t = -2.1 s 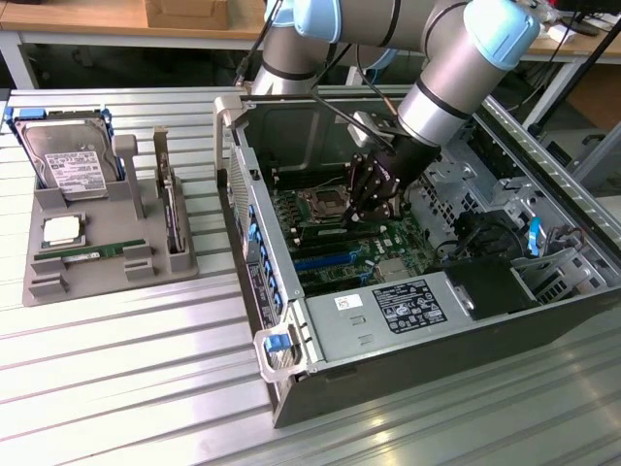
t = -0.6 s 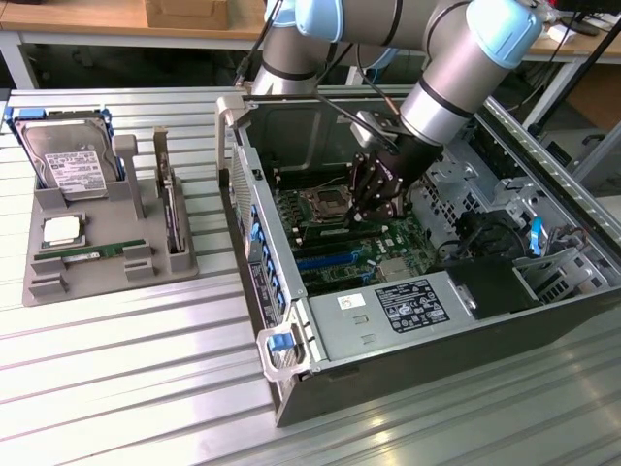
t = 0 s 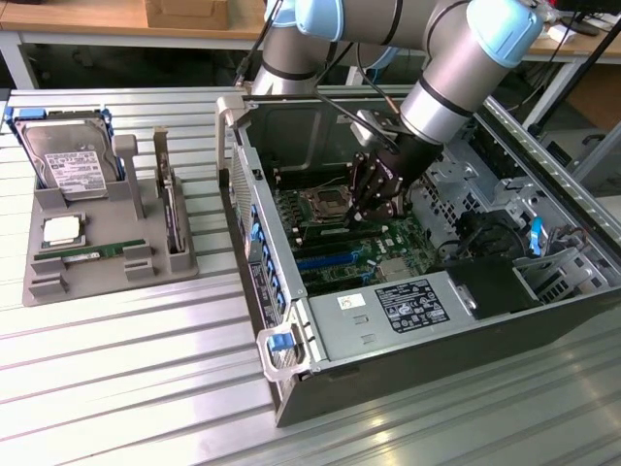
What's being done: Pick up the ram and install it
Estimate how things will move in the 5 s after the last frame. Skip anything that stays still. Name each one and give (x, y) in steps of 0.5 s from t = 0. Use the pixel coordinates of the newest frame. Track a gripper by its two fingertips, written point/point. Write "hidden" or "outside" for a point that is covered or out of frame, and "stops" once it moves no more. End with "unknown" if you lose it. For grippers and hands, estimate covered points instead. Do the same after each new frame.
gripper: (349, 224)/(350, 226) (349, 224)/(350, 225) (349, 223)/(349, 224) (349, 224)/(349, 225) (349, 225)/(349, 226) (349, 225)/(349, 226) (349, 226)/(349, 227) (346, 221)/(352, 232) (350, 208)/(356, 219) (354, 204)/(355, 208) (358, 197)/(359, 197)

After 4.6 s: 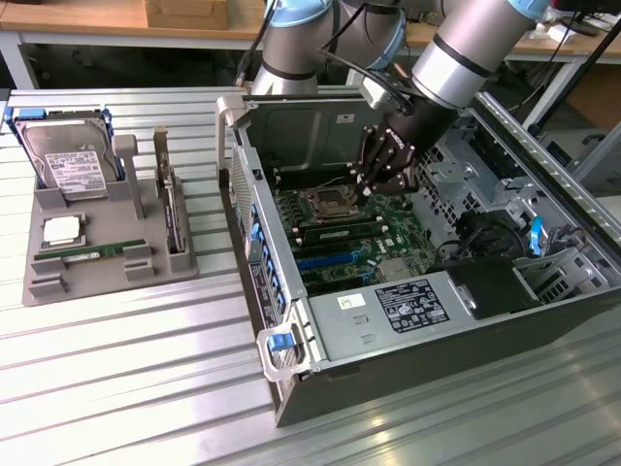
gripper: (355, 203)/(356, 204) (359, 196)/(359, 197) (361, 195)/(361, 196) (377, 196)/(377, 197) (389, 196)/(389, 196) (394, 195)/(394, 195) (404, 194)/(404, 194) (404, 194)/(404, 194) (402, 194)/(403, 194) (398, 195)/(398, 195) (391, 196)/(391, 197)

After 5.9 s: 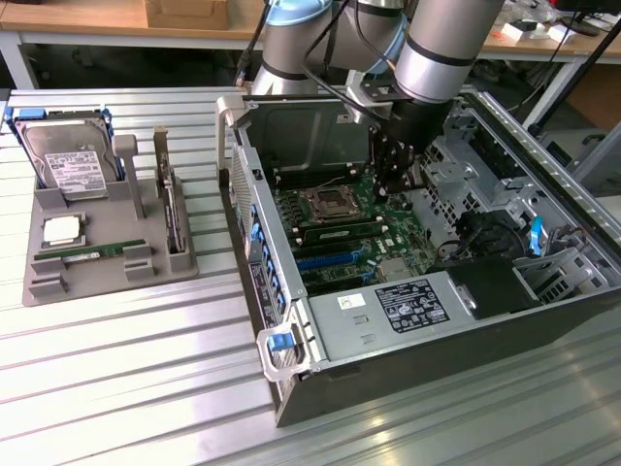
gripper: (377, 201)/(377, 201) (383, 204)/(383, 205) (380, 212)/(381, 213) (379, 217)/(379, 217) (378, 222)/(378, 222) (378, 223)/(378, 223) (378, 224)/(378, 224) (380, 217)/(381, 218) (374, 218)/(374, 218) (352, 221)/(353, 221) (337, 223)/(337, 224)

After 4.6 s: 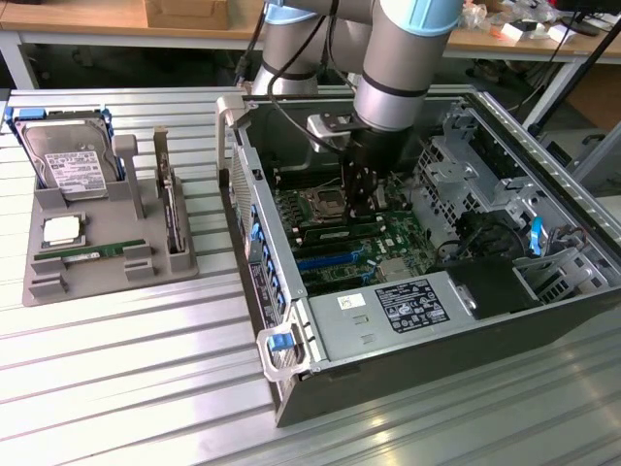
gripper: (349, 222)/(349, 222) (332, 224)/(332, 224) (319, 227)/(319, 227) (317, 229)/(317, 230) (315, 233)/(315, 233) (317, 227)/(317, 227) (321, 224)/(322, 225) (336, 223)/(336, 223) (348, 221)/(348, 222) (364, 219)/(364, 220) (384, 217)/(384, 217)

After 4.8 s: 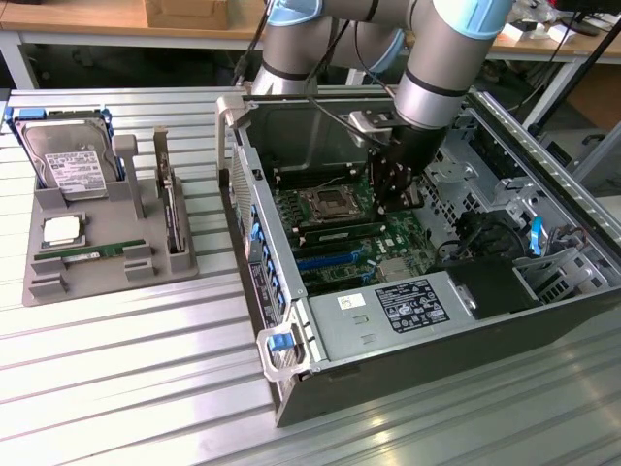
gripper: (377, 218)/(378, 218) (392, 216)/(393, 216) (408, 213)/(408, 214) (420, 211)/(420, 211) (429, 206)/(429, 207) (436, 198)/(436, 198) (432, 192)/(432, 192) (419, 193)/(419, 193) stops

